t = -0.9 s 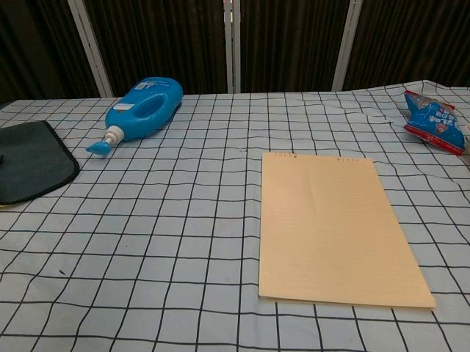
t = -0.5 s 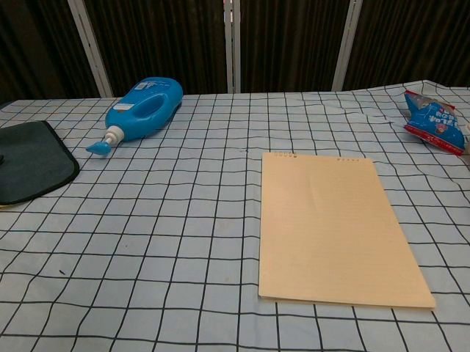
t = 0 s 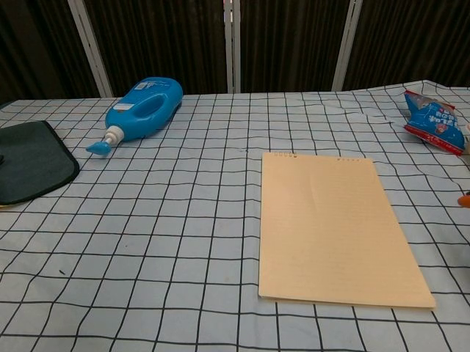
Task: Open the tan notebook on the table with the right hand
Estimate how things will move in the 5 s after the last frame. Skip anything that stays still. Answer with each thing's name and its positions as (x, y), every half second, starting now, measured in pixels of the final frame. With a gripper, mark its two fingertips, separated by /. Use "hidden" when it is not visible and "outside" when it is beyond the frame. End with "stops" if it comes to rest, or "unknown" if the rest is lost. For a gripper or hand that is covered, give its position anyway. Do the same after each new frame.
tan spiral notebook: (333, 229) (333, 229) (333, 229) (330, 225) (325, 219) (307, 206) (308, 210) (370, 241) (422, 257) (444, 216) (441, 174)
gripper with orange fingertips: (458, 201)/(469, 290) (420, 215)/(469, 309) (399, 220)/(445, 314) (386, 220)/(428, 301) (383, 216)/(418, 286) (364, 210)/(397, 254) (365, 198)/(386, 208) outside outside outside outside

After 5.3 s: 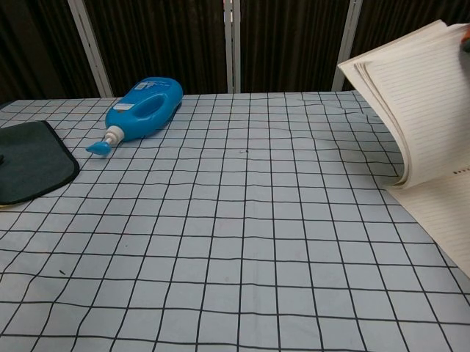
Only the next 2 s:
tan spiral notebook: (433, 161) (415, 192) (422, 198) (427, 202) (427, 202)
gripper with orange fingertips: (466, 28)/(465, 34) (425, 35)/(423, 44) (438, 28)/(436, 52) (457, 15)/(448, 60) outside

